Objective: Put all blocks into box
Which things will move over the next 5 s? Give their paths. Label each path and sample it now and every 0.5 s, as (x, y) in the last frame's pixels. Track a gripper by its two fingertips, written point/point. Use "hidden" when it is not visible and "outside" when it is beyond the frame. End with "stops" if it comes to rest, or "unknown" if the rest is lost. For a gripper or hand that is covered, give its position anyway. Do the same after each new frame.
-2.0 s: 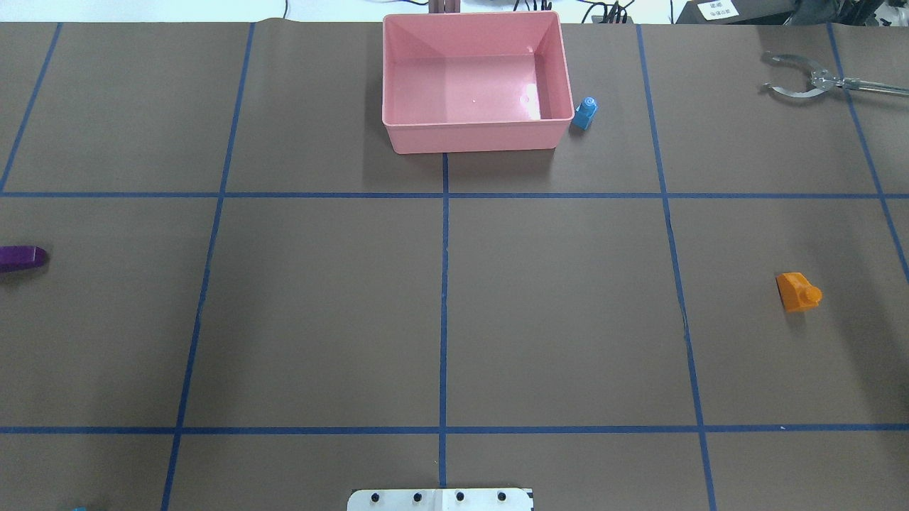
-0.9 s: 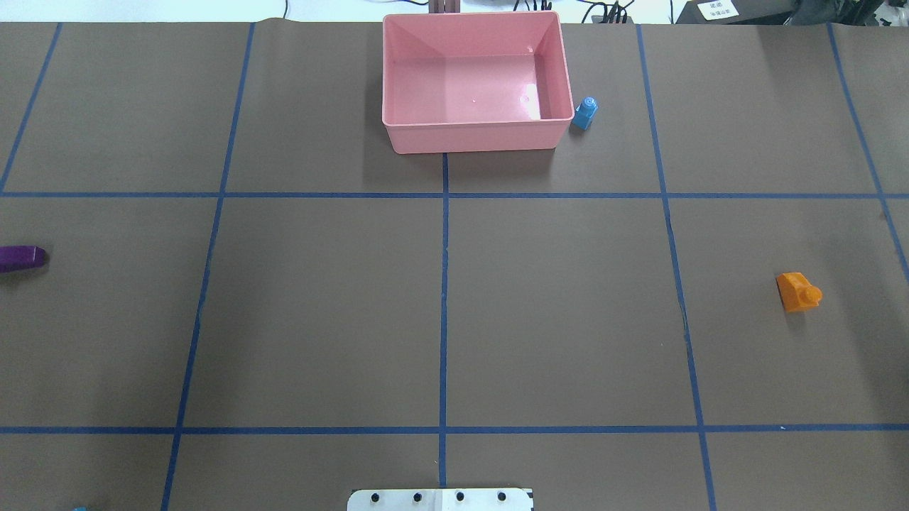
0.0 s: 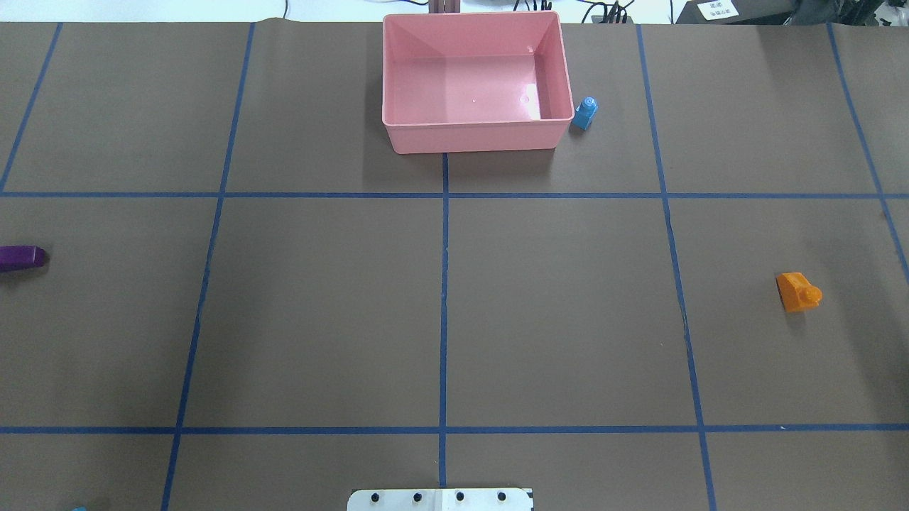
orange block: (798, 292) (798, 292) (798, 292) (788, 284) (777, 276) (670, 166) (568, 66) (524, 52) (480, 84) (466, 95) (466, 95)
robot's left gripper: outside outside outside outside outside outside outside outside outside (0, 236)/(2, 280) (19, 238)/(21, 265)
robot's right gripper: outside (840, 280)/(889, 278) (794, 299)/(844, 298) (776, 299)/(824, 295) (763, 275)/(781, 274) (655, 167)/(674, 169) (548, 57)/(567, 64) (502, 43)/(520, 51) (484, 39)/(518, 55) outside/(567, 25) (570, 10)/(619, 37)

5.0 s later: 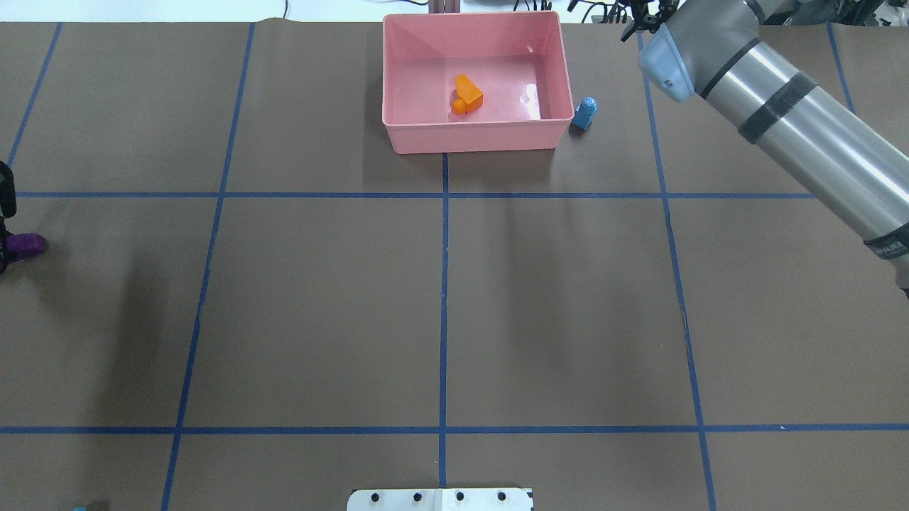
purple block: (21, 247) (142, 196) (262, 146) (378, 100) (418, 80) (442, 105) stops
robot's left gripper: (20, 239)/(22, 263) (105, 191)/(114, 203) (265, 129)/(280, 134) (385, 84)/(403, 86) (427, 65)/(447, 66) (436, 66)/(489, 60) (384, 109)/(442, 105) (270, 194)/(328, 199) (200, 260)/(257, 271) (148, 350)/(196, 380) (100, 436)/(137, 481)
robot's right gripper: (574, 12)/(622, 38) (654, 56)/(703, 76) (744, 108)/(794, 120) (775, 131)/(826, 139) (792, 149)/(842, 156) (880, 227)/outside outside outside outside outside outside

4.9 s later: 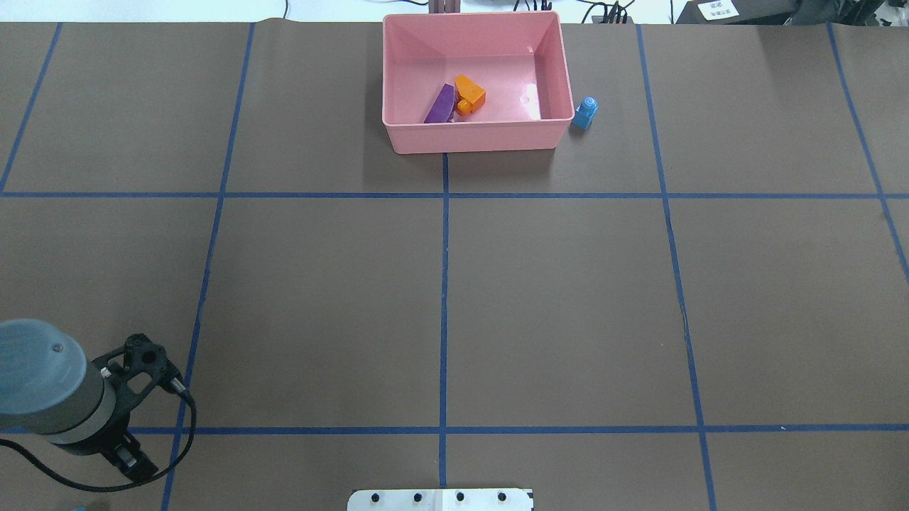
green block: hidden hidden (770, 101) (624, 78) (541, 90) (519, 85) (497, 99) (490, 109) stops
long blue block: hidden hidden hidden hidden hidden hidden hidden (152, 453) (289, 274) (386, 134) (425, 56)
robot's left gripper: (113, 421)/(151, 464) (65, 473)/outside (47, 507)/outside outside outside outside outside (153, 449)/(168, 464) (282, 270)/(302, 279) (385, 107)/(406, 110) (418, 37)/(437, 36)
robot's right gripper: outside outside (765, 101)/(785, 104) (604, 73)/(624, 77) (529, 91)/(548, 95) (503, 88)/(522, 93) (494, 64)/(528, 74) (592, 27)/(641, 48) (704, 74)/(752, 90) (675, 81)/(723, 92) (634, 77)/(680, 89)

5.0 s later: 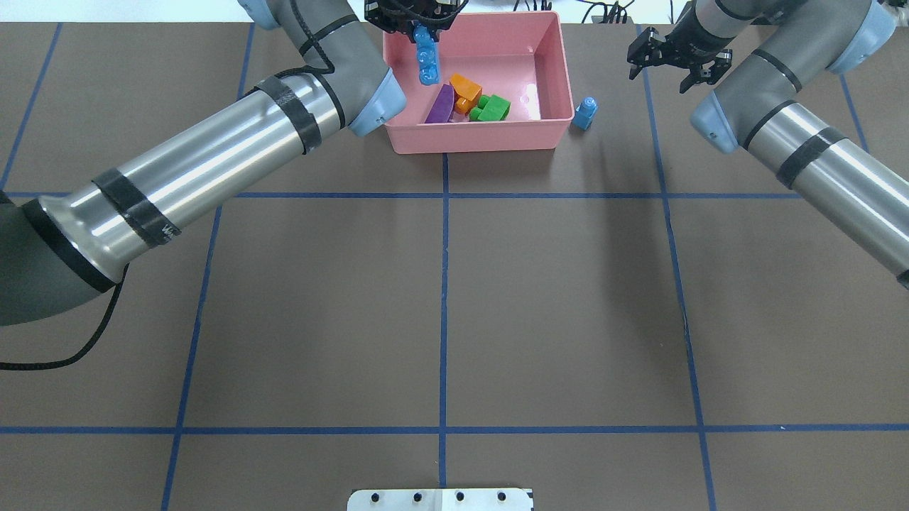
long blue block: (426, 53) (418, 65) (413, 75) stops
small blue block: (584, 114) (584, 114) (584, 114) (584, 114) (584, 114) (584, 113) (586, 111) (607, 62) (530, 11) (509, 54) (492, 102)
robot's left gripper: (418, 35)/(437, 34) outside outside outside outside outside outside outside (370, 6)/(424, 2) (238, 16)/(289, 17) (85, 63)/(137, 78)
robot's right gripper: (632, 77)/(679, 89) (613, 71)/(657, 89) (614, 62)/(646, 96) (599, 74)/(621, 114) (583, 95)/(605, 134) (576, 96)/(598, 134) (581, 105)/(591, 123) (602, 50)/(610, 66) (528, 1)/(539, 18) (466, 40)/(496, 72) (624, 32)/(666, 67)

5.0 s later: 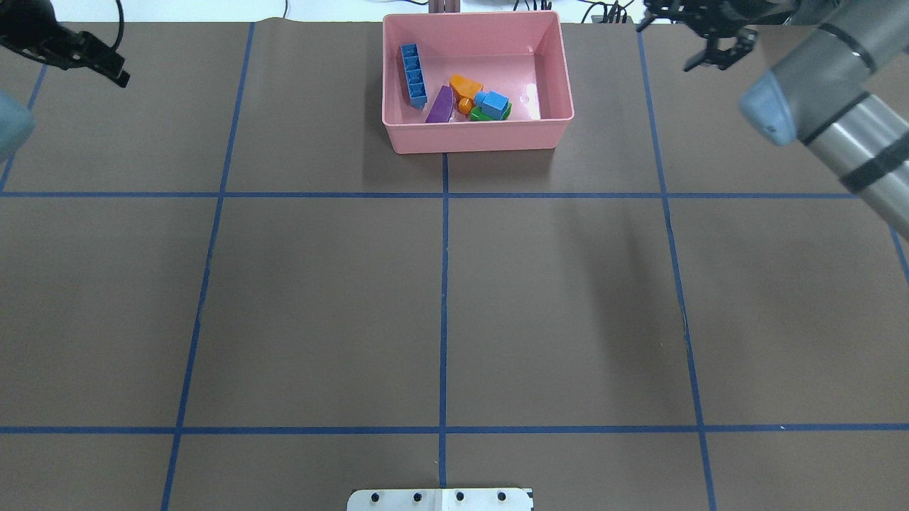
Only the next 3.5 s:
robot's left gripper: (78, 67)/(131, 83) outside/(57, 138) outside outside outside outside outside outside
robot's right gripper: (637, 33)/(679, 68) (817, 113)/(862, 130) outside outside outside outside outside outside

